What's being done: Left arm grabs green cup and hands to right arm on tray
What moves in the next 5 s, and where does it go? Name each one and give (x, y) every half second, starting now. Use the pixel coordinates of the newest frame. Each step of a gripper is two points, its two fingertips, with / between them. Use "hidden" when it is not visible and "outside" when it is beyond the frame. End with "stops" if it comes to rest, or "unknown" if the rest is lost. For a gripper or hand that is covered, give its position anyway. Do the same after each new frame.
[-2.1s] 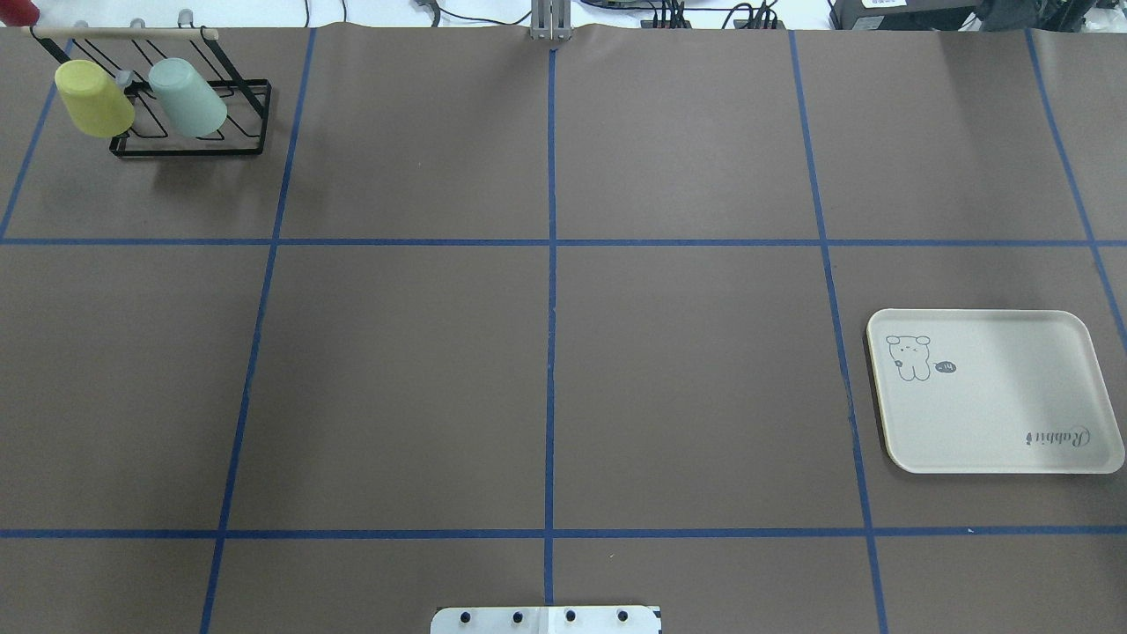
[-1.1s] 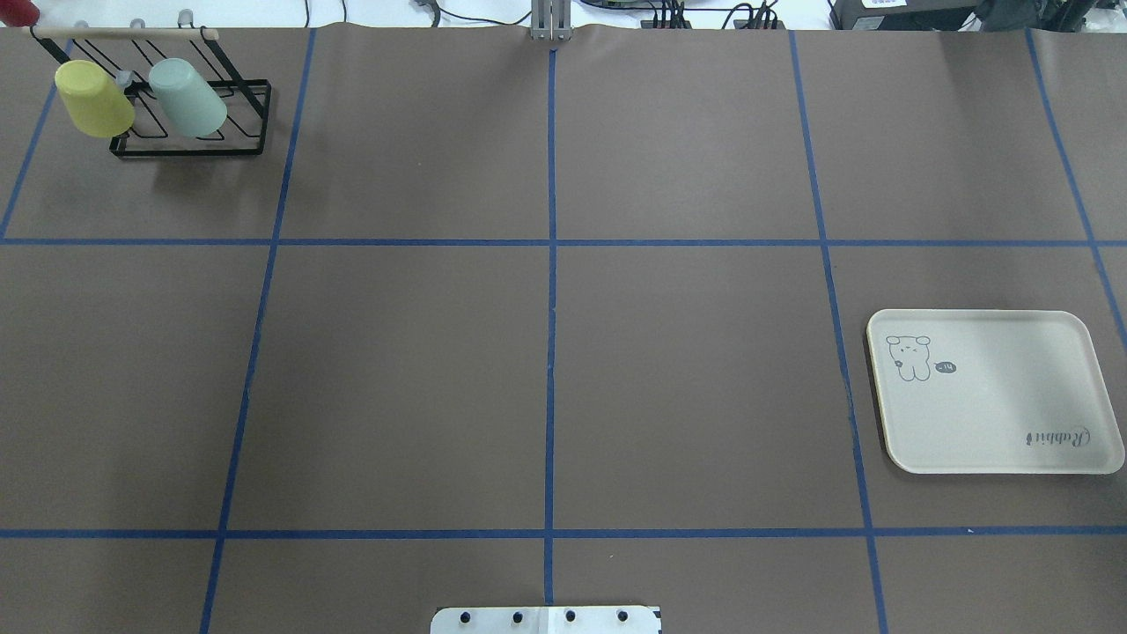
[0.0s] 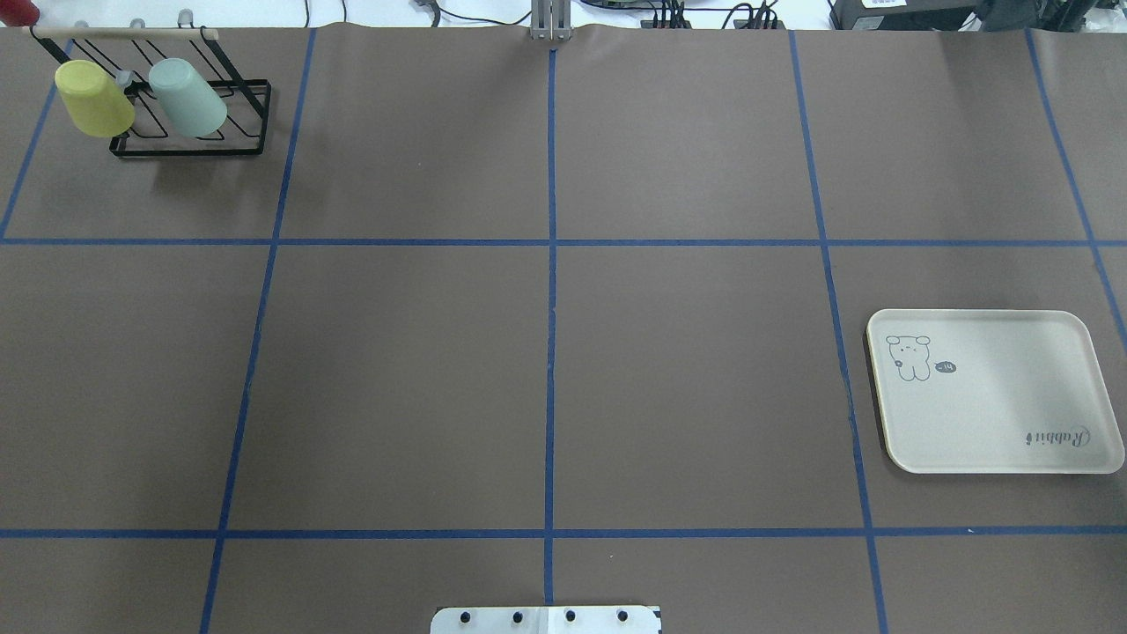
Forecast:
robot's left gripper: outside outside outside (37, 194)/(114, 195) (115, 162)/(192, 170) (137, 150)/(209, 162) (132, 135)/(203, 144) (138, 105)/(207, 104) (136, 102)/(203, 97) (145, 93)/(212, 89) (145, 91)/(212, 87)
robot's right gripper: outside (1124, 251)/outside (1116, 258)/outside (1107, 264)/outside (1103, 266)/outside stops

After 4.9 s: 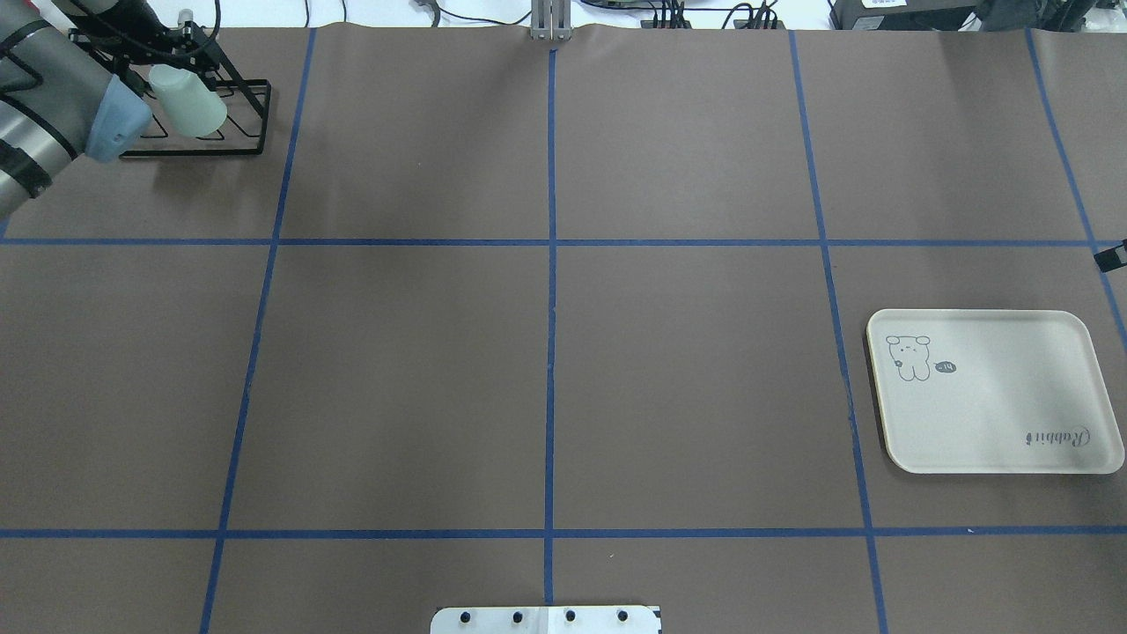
pale green cup: (187, 97) (187, 97) (187, 97) (187, 97) (185, 92) (183, 85) (156, 70) (182, 73) (257, 93) (389, 125) (499, 135)
robot's left gripper: (146, 91)/(213, 87) (146, 91)/(213, 86) (148, 89)/(214, 85) (149, 90)/(211, 86) (150, 83)/(199, 79) (145, 57)/(191, 52) (115, 34)/(164, 26) (87, 53)/(139, 42) (201, 84)/(247, 55) (347, 125)/(384, 86) (465, 147)/(493, 95)
robot's right gripper: (1097, 263)/outside (1097, 262)/outside (1097, 262)/outside (1096, 261)/outside (1097, 261)/outside (1096, 260)/outside (1094, 258)/outside (1085, 244)/outside (1031, 195)/(1083, 187) (898, 137)/(955, 143) (786, 124)/(840, 150)

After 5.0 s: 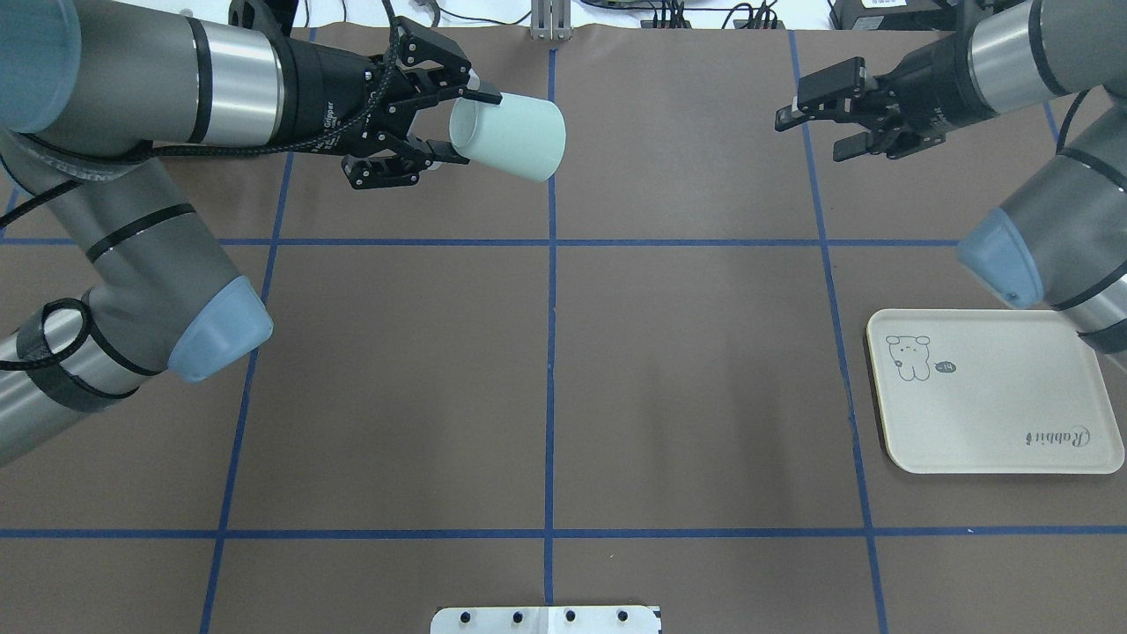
pale green cup: (507, 136) (546, 114) (564, 121) (551, 139) (512, 155) (509, 153) (508, 154) (516, 163) (539, 168) (556, 175) (551, 187)
robot's left gripper: (468, 147)/(496, 93) (512, 137)/(527, 68) (524, 150)/(538, 80) (504, 172)/(511, 102) (476, 190)/(469, 110) (474, 193)/(463, 108) (475, 195)/(463, 107) (493, 209)/(481, 120) (521, 213)/(509, 123) (525, 219)/(514, 133) (521, 225)/(511, 140)
robot's right gripper: (779, 125)/(832, 152) (709, 121)/(752, 169) (679, 127)/(715, 182) (646, 144)/(678, 205) (617, 179)/(634, 251) (602, 207)/(607, 285) (599, 201)/(598, 281) (599, 187)/(594, 270) (588, 194)/(582, 275) (577, 222)/(573, 269) (583, 224)/(578, 271)

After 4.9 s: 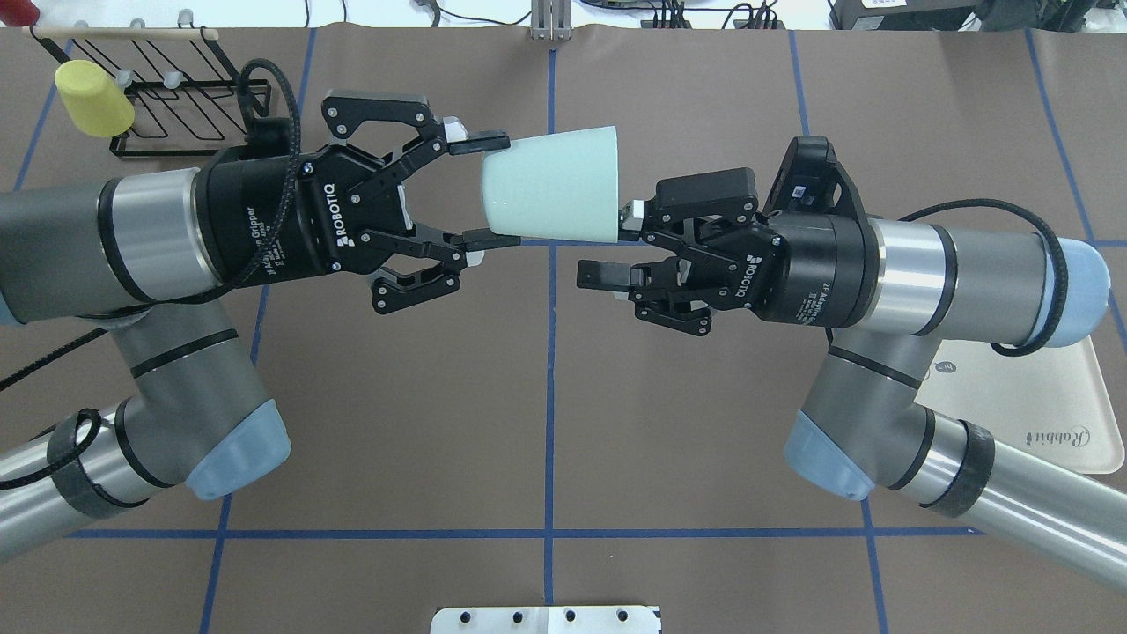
pale green cup: (551, 185) (552, 195) (553, 205) (572, 217) (612, 231) (693, 220) (784, 201) (875, 193) (959, 222) (1003, 309) (986, 352)
robot's left gripper: (521, 224)/(511, 139) (521, 228)/(511, 144) (520, 238)/(509, 140) (501, 248)/(483, 122) (399, 261)/(390, 168) (280, 210)/(310, 158) (181, 185)/(233, 157) (74, 180)/(139, 172) (14, 187)/(87, 184) (1, 197)/(78, 193) outside/(75, 195)
robot's right gripper: (582, 224)/(578, 270) (588, 229)/(583, 271) (584, 252)/(583, 256) (591, 253)/(591, 256) (643, 270)/(643, 272) (710, 298)/(710, 299) (810, 234)/(810, 235) (894, 206)/(895, 207) (995, 224)/(996, 224) (1031, 313)/(1033, 313) (1013, 357)/(1015, 358)

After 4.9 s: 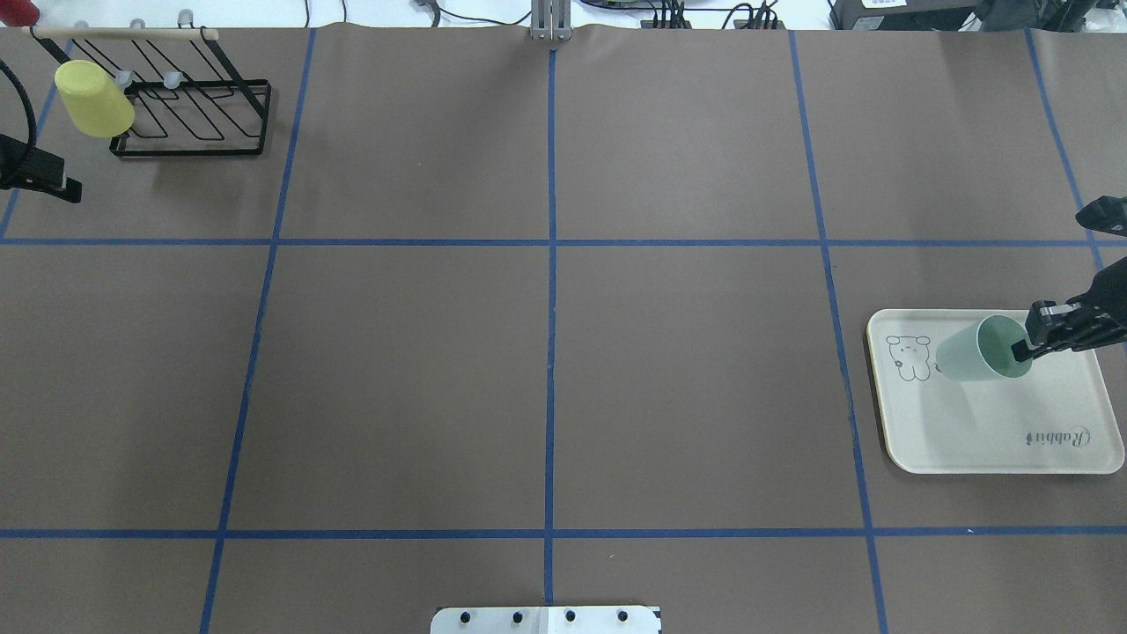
pale green cup: (984, 350) (991, 360) (1011, 361) stops
robot's left gripper: outside/(75, 195) outside/(75, 195) outside/(74, 194) outside/(73, 194) outside/(72, 194) outside/(57, 211) outside outside outside outside outside
robot's right gripper: (1014, 353)/(1016, 353) (1020, 365)/(1021, 365) (1039, 364)/(1041, 364) (1042, 365)/(1043, 365) (1036, 352)/(1075, 352) (1072, 304)/outside outside outside outside stops

